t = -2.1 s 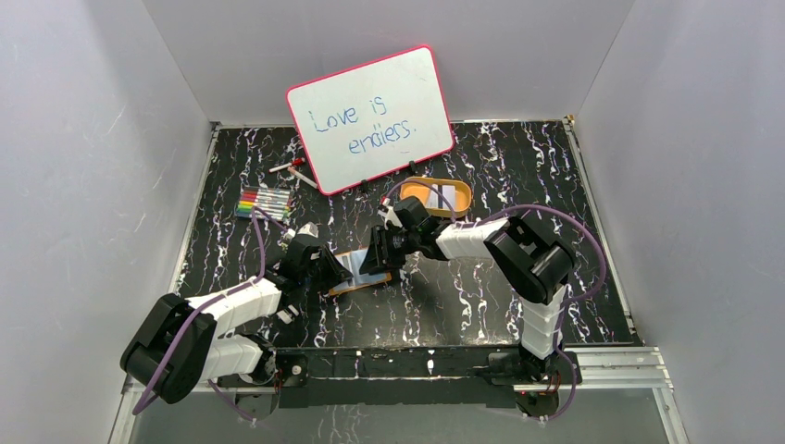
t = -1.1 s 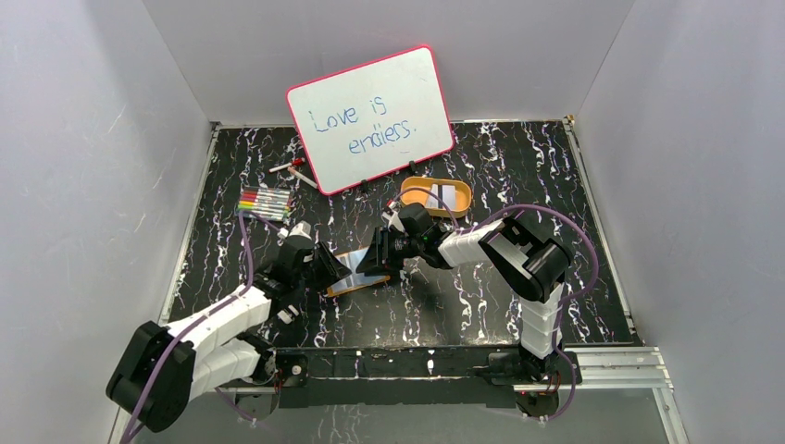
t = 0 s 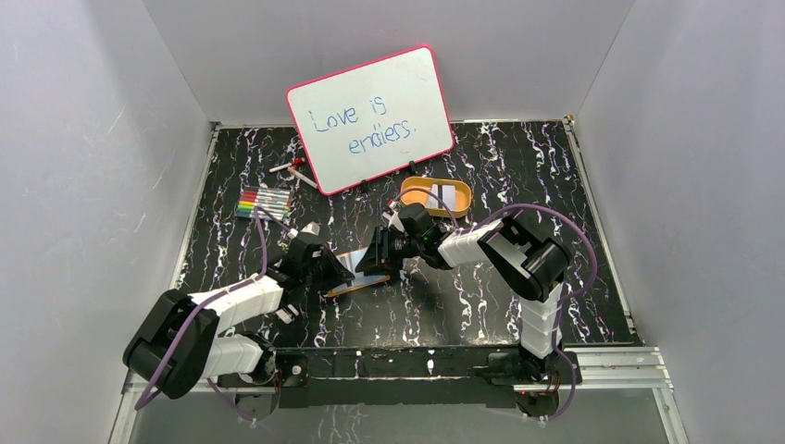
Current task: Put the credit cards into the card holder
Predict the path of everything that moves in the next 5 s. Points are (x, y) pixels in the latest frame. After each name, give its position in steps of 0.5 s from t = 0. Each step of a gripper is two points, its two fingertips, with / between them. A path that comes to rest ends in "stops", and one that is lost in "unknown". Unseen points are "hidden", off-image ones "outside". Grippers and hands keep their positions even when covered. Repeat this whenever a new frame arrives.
robot's left gripper: (352, 276)/(353, 275) (350, 276)/(351, 275) (350, 276)/(351, 275) (350, 275)/(351, 275) (349, 276)/(350, 275) (342, 271)/(343, 270) (325, 264)/(327, 264) (316, 262)/(318, 261) (321, 250)/(324, 248) (346, 252)/(351, 249) (344, 260)/(350, 257)
robot's right gripper: (356, 269)/(363, 272) (362, 263)/(371, 265) (366, 268)/(375, 270) (363, 269)/(372, 271) (357, 269)/(364, 271) (351, 268)/(359, 271) (338, 270)/(346, 272) (333, 274)/(343, 275) (384, 198)/(395, 199) (442, 187)/(453, 193) (444, 185)/(461, 192)

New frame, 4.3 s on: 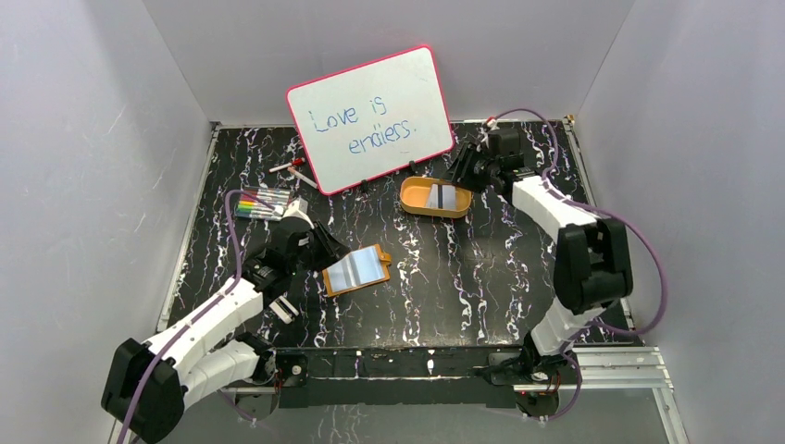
robot's right gripper: (441, 179)/(452, 183) (444, 186)/(460, 193) (443, 190)/(459, 197) (448, 194)/(453, 196) (444, 192)/(458, 198) (448, 194)/(454, 197) (450, 193)/(454, 194) (456, 191)/(457, 192) stops

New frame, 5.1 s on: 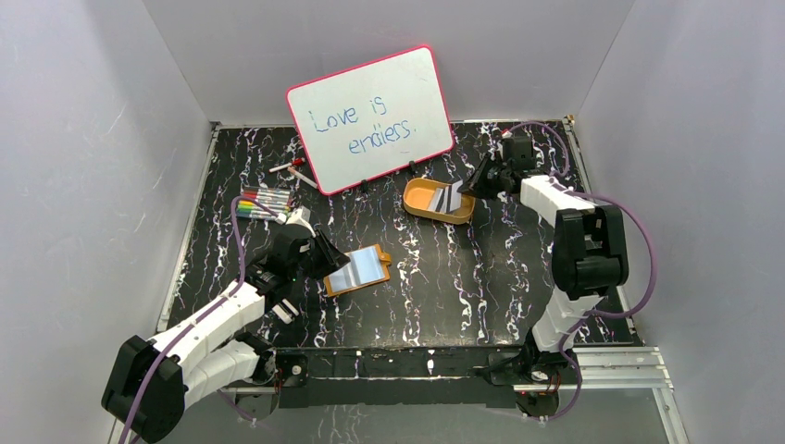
pale patterned credit card: hidden hidden hidden hidden (408, 221) (406, 221) (404, 222) (394, 221) (382, 222) (367, 234) (364, 237)
white credit card with black stripe: (453, 197) (451, 198) (442, 203) (428, 211) (414, 219) (412, 220) (410, 220) (412, 221) (444, 194) (449, 196) (448, 199)
robot's left gripper: (343, 261)/(348, 258) (341, 252)/(347, 249) (351, 230)/(361, 225) (391, 219)/(396, 216) (397, 217)/(399, 217) (397, 221)/(398, 221) (398, 222)/(398, 222) (388, 220)/(388, 220) (375, 222)/(375, 221) (358, 234)/(358, 233) (357, 237)/(358, 237)
robot's right gripper: (460, 189)/(460, 189) (462, 190)/(462, 190) (453, 185)/(453, 185) (428, 207)/(428, 207) (420, 209)/(420, 209) (417, 209)/(417, 209) (415, 211)/(415, 211) (418, 211)/(418, 211) (446, 186)/(446, 186) (456, 197)/(456, 197) (457, 191)/(457, 191)

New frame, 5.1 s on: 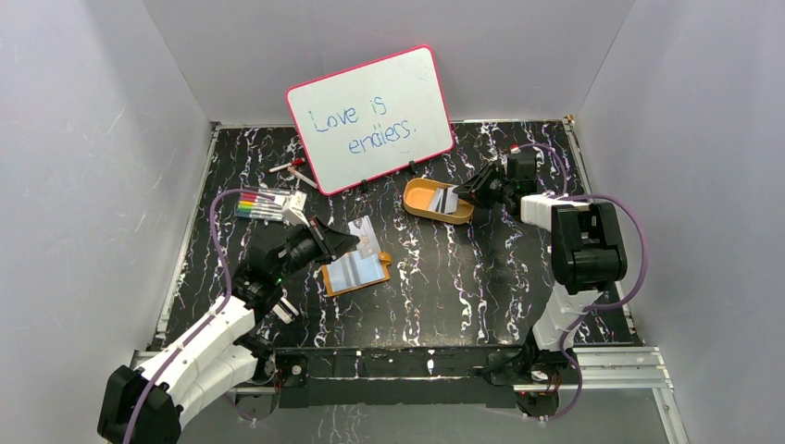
pale patterned credit card: (364, 237) (364, 238) (375, 246) (377, 244) (377, 244) (379, 252) (370, 255) (365, 256) (362, 257) stops
robot's left gripper: (357, 237)/(358, 237) (358, 238)/(359, 238) (368, 246)/(368, 247) (368, 245)/(368, 245) (369, 245)/(369, 245) (328, 262)/(339, 254) (314, 286)/(328, 276) (321, 280)/(333, 272) stops
robot's right gripper: (455, 190)/(459, 194) (458, 179)/(470, 187) (397, 233)/(401, 231) (388, 242)/(389, 241) (384, 244)/(384, 244) (387, 244)/(387, 244) (373, 254)/(373, 254) (370, 254)/(370, 254) (367, 256)/(367, 256) (362, 260)/(362, 260) (362, 263)/(362, 263)

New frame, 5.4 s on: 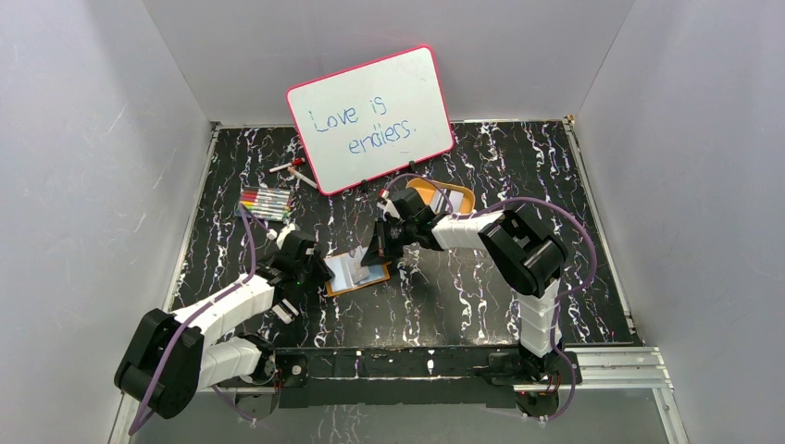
pale patterned credit card: (358, 264) (356, 266) (354, 268) (350, 271) (344, 275) stops
robot's right gripper: (362, 264)/(362, 264) (359, 267)/(359, 267) (357, 269)/(357, 269) (355, 271)/(355, 271) (349, 276)/(352, 278) (350, 275)/(356, 276) (343, 274)/(349, 275) (341, 275)/(349, 276) (349, 264)/(360, 263) (378, 250)/(391, 245) (383, 255)/(396, 250)

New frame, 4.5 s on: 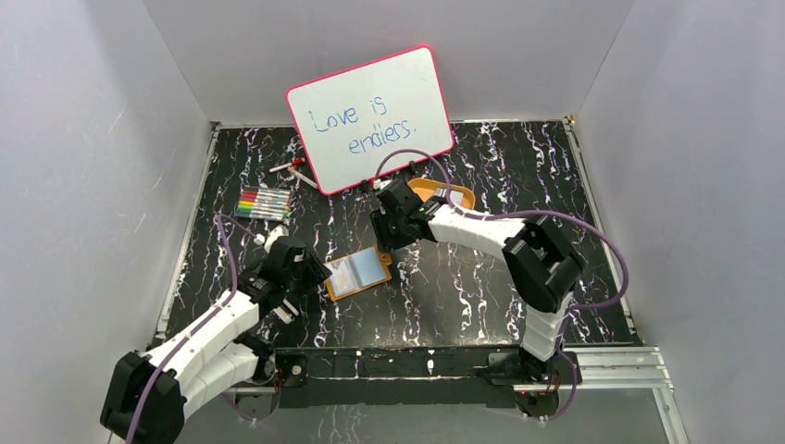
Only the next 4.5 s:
orange card holder: (357, 274) (358, 272) (358, 272) (362, 271) (365, 272) (371, 277) stops
pale patterned credit card: (342, 276) (343, 276) (343, 276) (347, 275) (352, 276) (356, 279) (360, 280) (364, 284) hidden hidden
robot's left gripper: (316, 281)/(329, 272) (311, 286)/(325, 275) (311, 287)/(325, 276) (311, 287)/(325, 276) (313, 287)/(327, 276) (332, 283)/(344, 273) (346, 279)/(356, 272) (346, 279)/(354, 273) (323, 279)/(333, 271) (319, 278)/(329, 269)
robot's right gripper: (379, 250)/(391, 246) (383, 254)/(396, 249) (379, 258)/(393, 250) (388, 257)/(394, 252) (399, 254)/(400, 254) (406, 266)/(407, 266) (397, 266)/(397, 266) (370, 263)/(371, 263) (349, 276)/(358, 275) (371, 245)/(382, 241)

